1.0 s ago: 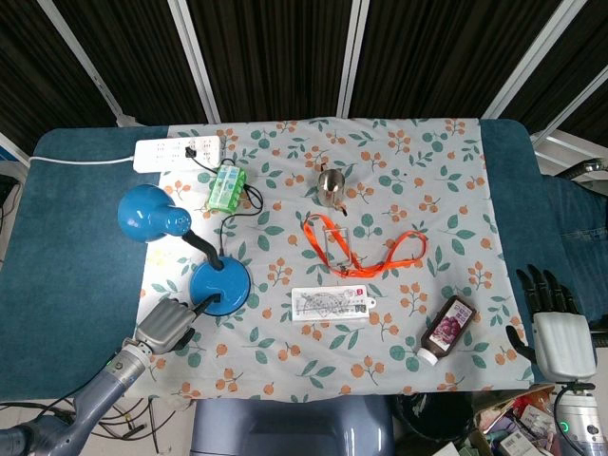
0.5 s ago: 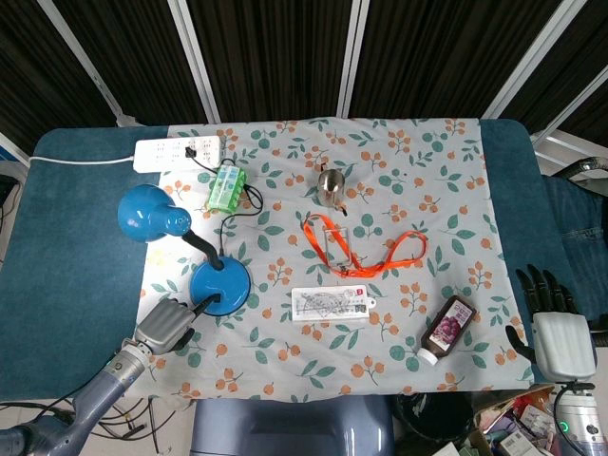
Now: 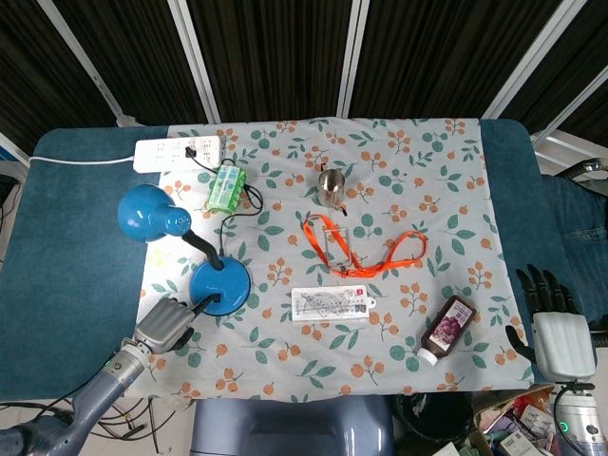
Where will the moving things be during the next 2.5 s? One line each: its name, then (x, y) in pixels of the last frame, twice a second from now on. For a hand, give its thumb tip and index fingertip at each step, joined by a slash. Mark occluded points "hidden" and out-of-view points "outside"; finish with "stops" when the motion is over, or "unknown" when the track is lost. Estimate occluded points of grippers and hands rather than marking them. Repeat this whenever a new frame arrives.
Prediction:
left robot hand: (192, 330)/(217, 296) (192, 331)/(217, 296) (192, 330)/(215, 297) (192, 329)/(215, 296) (179, 329)/(202, 284) (117, 317)/(123, 261)

